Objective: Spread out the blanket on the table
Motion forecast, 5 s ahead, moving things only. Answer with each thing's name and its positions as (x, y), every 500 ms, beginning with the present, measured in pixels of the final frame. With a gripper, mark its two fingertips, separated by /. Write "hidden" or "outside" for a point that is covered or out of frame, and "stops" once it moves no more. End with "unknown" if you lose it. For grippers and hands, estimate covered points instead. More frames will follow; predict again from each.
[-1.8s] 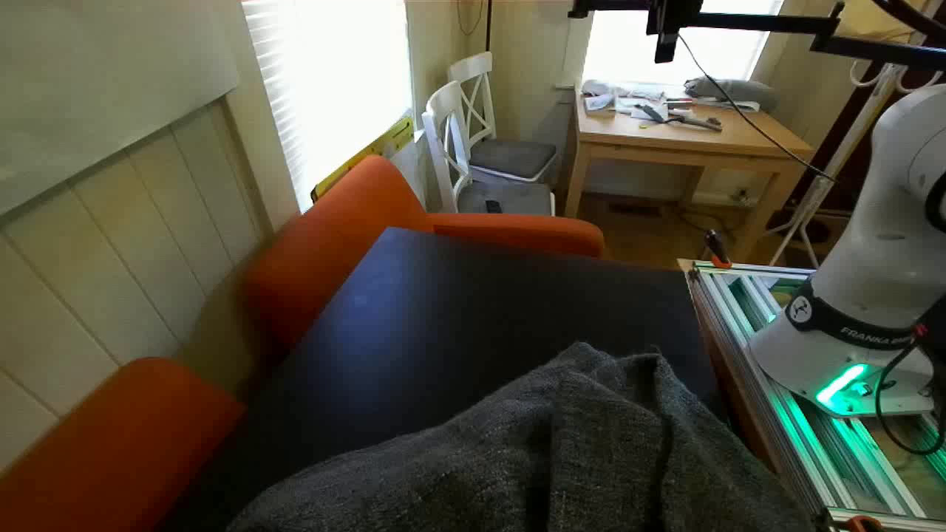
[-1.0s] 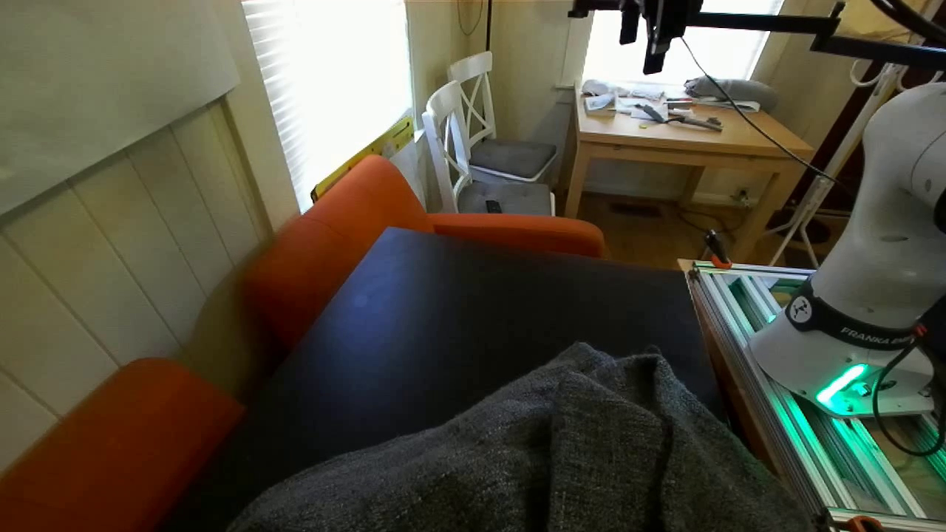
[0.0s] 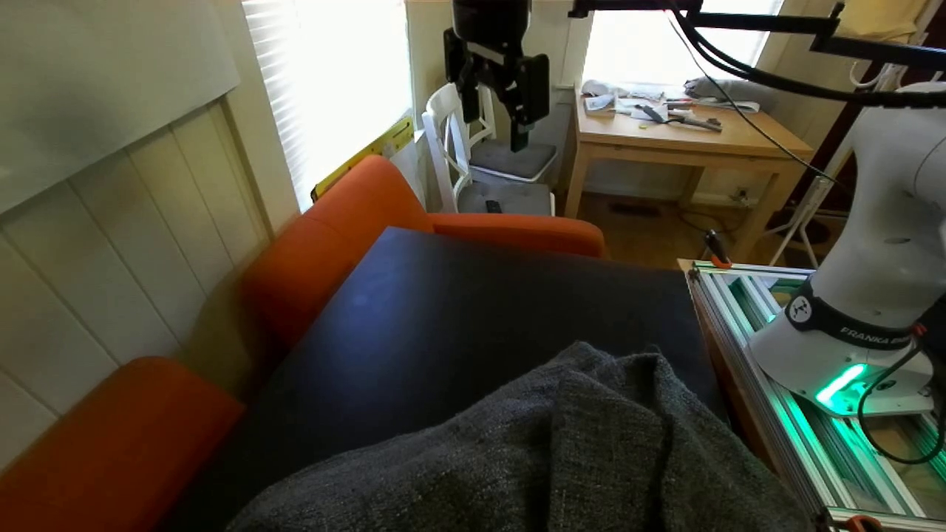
dark grey blanket: (565, 467) (565, 467) (565, 467) (565, 467) (565, 467) (565, 467) (565, 467) (565, 467) (565, 467) (563, 462) (532, 432)
gripper: (473, 120)/(516, 147) (476, 128)/(521, 154) (545, 220)/(619, 233) (571, 254)/(653, 267) (641, 383)/(792, 395) outside outside outside outside outside (469, 302)/(473, 304)

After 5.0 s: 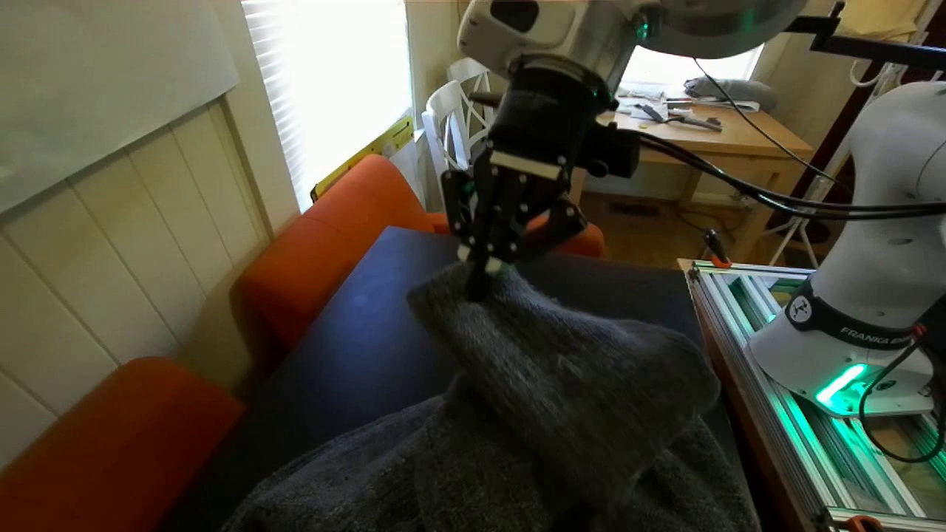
dark grey blanket: (532, 432) (520, 417) (516, 413) (492, 404) (492, 406) (499, 410) (511, 405) stops
gripper: (469, 302)/(473, 304) (451, 197)/(452, 199) (460, 198)/(461, 200) (472, 159)/(472, 161) (535, 210)/(535, 211) (550, 216)/(550, 217) (579, 215)/(580, 216) (615, 221)/(619, 226) (569, 199)/(581, 205) (533, 207)/(552, 217) (506, 206)/(542, 220)

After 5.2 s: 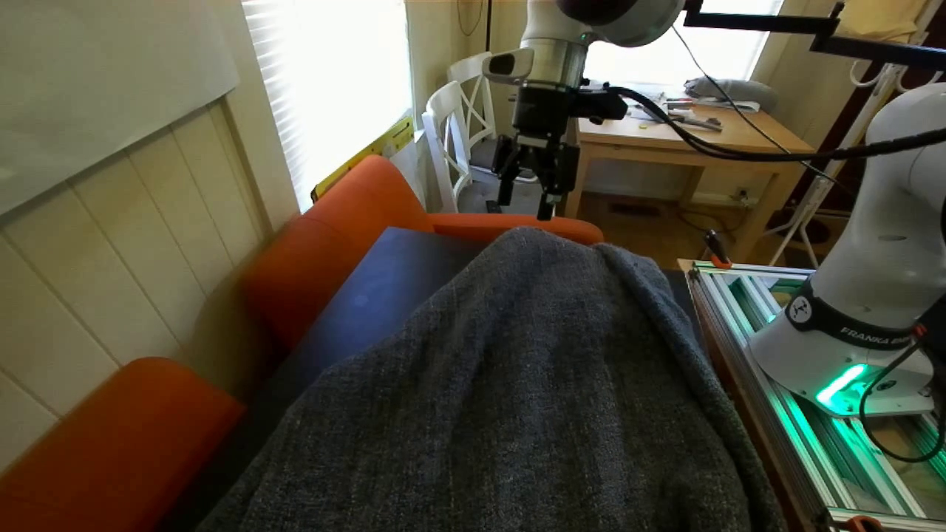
dark grey blanket: (517, 405) (517, 405) (517, 405) (517, 405) (517, 405) (517, 405) (490, 401) (440, 395) (405, 393) (372, 390) (381, 405)
gripper: (506, 206)/(542, 220) (487, 234)/(534, 248) (434, 253)/(482, 269) (441, 253)/(483, 262) (477, 258)/(514, 256) (503, 272)/(517, 271) (462, 249)/(465, 249) (396, 222)/(399, 224) (363, 223)/(365, 226) (323, 200)/(324, 204) (335, 187)/(345, 210)

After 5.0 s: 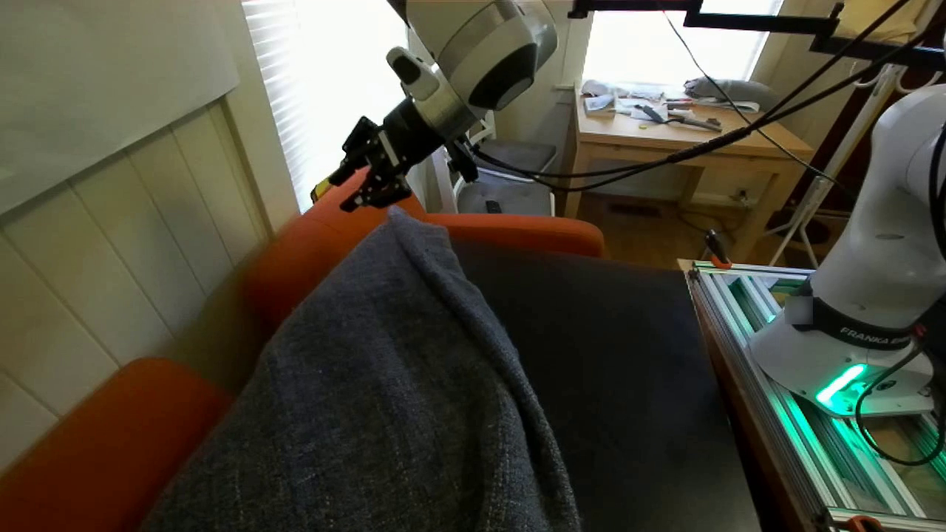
dark grey blanket: (381, 405) (381, 405) (381, 405) (381, 405) (381, 405) (381, 405) (381, 405) (381, 405) (381, 405) (387, 400) (399, 394)
gripper: (335, 187)/(345, 210) (373, 199)/(412, 233) (373, 225)/(430, 250) (373, 237)/(435, 252) (373, 229)/(434, 234) (385, 230)/(437, 214) (402, 253)/(445, 227) (414, 252)/(437, 238) (435, 251)/(437, 250) (466, 251)/(467, 250) (531, 251)/(532, 251)

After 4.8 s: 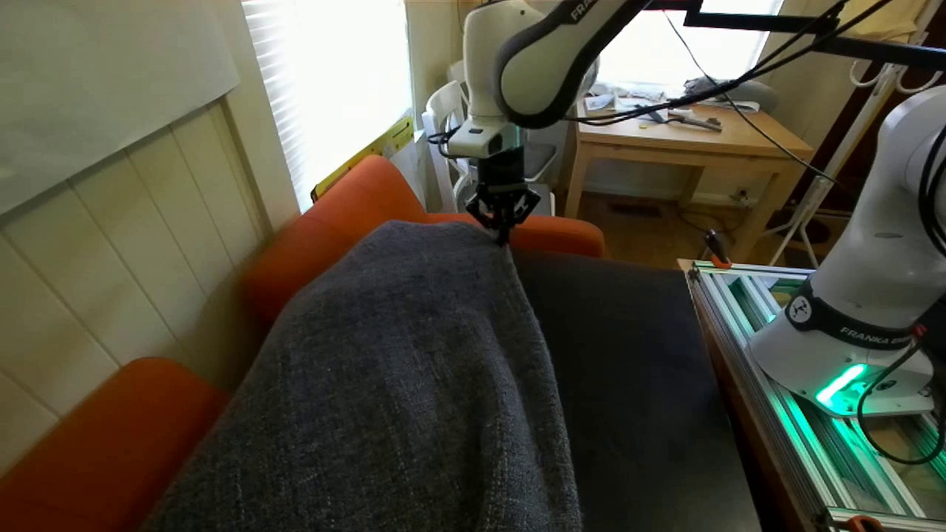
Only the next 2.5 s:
dark grey blanket: (393, 396) (408, 390) (422, 388) (435, 389) (445, 390) (449, 390)
gripper: (503, 245)/(505, 245) (569, 262)/(570, 262) (606, 255)/(608, 255) (639, 255)/(641, 255) (666, 258)/(668, 257) (619, 253)/(643, 252)

